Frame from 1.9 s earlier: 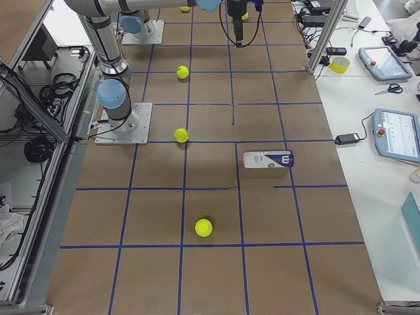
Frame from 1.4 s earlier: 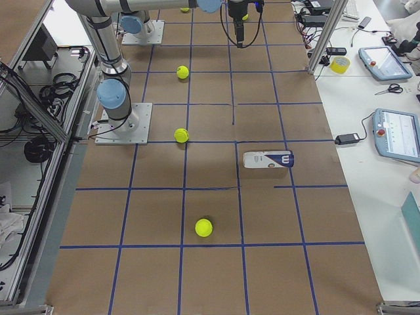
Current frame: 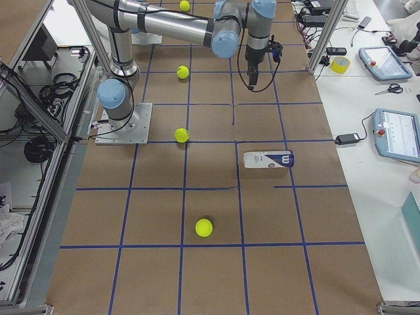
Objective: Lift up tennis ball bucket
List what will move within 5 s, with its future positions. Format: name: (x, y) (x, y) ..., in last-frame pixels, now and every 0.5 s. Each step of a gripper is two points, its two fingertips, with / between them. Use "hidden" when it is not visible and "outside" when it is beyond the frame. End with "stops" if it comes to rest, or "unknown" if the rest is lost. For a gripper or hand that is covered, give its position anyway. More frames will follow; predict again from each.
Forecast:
white and blue tennis ball can: (268, 159) (268, 159) (268, 159) (268, 159) (268, 158) (268, 157) (268, 152) (270, 130) (270, 94) (267, 68) (262, 53)
robot's right gripper: (250, 76)/(251, 90) (260, 109)/(261, 124) (263, 139)/(266, 155) (263, 148)/(266, 164) (260, 152)/(263, 168) (259, 154)/(262, 168) (258, 152)/(261, 163) (259, 131)/(266, 141) (262, 99)/(273, 103) (260, 71)/(271, 72) (254, 56)/(265, 54)

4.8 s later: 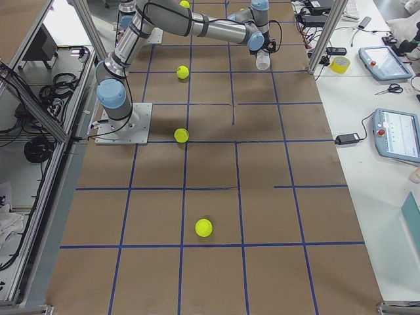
white and blue tennis ball can: (263, 54) (259, 53) (255, 52) (251, 51) (249, 52) (248, 53) (245, 53) (240, 54) (234, 54) (237, 54) (239, 54)
robot's left gripper: outside/(223, 0) outside outside outside outside outside (245, 13)/(248, 16) (247, 28)/(251, 29) (238, 34)/(243, 35) (233, 37)/(239, 38) (235, 40)/(241, 40)
robot's right gripper: (257, 59)/(268, 57) (250, 56)/(261, 54) (246, 55)/(259, 52) (243, 47)/(259, 45) (242, 41)/(260, 43) (238, 34)/(251, 41) (242, 27)/(244, 39) (238, 26)/(239, 39) (236, 28)/(236, 41) stops

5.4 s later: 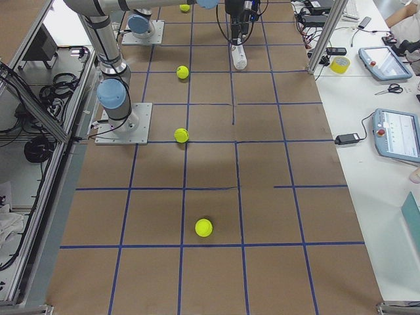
white and blue tennis ball can: (238, 54) (239, 54) (243, 46) (247, 37) (251, 28) (254, 25) (258, 23) (259, 25) (256, 30) (254, 36) (251, 39)
robot's left gripper: (235, 42)/(241, 42) (236, 43)/(241, 43) (242, 37)/(243, 37) (252, 22)/(252, 22) (256, 16)/(256, 16) (258, 14)/(258, 14) (261, 13)/(261, 13) (264, 15)/(264, 15) (261, 26)/(261, 26) (257, 30)/(257, 30) (254, 34)/(254, 34)

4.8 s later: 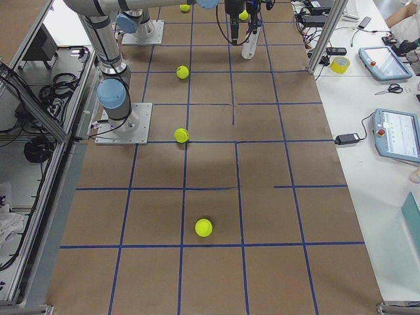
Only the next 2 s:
robot's left gripper: (255, 33)/(255, 33) (253, 34)/(253, 35) (251, 24)/(252, 32) (247, 9)/(248, 19) outside/(237, 3)

